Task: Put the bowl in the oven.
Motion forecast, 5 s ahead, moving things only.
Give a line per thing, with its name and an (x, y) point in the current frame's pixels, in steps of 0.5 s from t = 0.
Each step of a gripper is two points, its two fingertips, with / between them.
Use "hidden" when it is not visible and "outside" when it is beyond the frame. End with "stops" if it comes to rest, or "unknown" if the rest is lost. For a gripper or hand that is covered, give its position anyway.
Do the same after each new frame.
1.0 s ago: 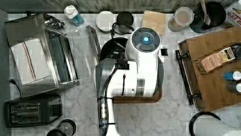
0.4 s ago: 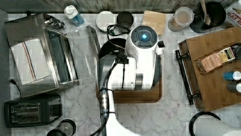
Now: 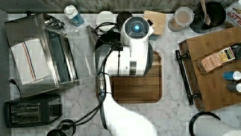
black bowl: (111, 48) (95, 51) (81, 54) (70, 58) (60, 62) (52, 63) stops
gripper: (130, 49)/(126, 49) (112, 44)/(109, 45) (93, 48)/(90, 49) (70, 55)/(67, 56) (62, 52)/(60, 53) (67, 54)/(62, 55) (73, 55)/(59, 57) (84, 48)/(69, 48) (93, 45)/(79, 44) (92, 45)/(77, 44) (90, 45)/(75, 44)

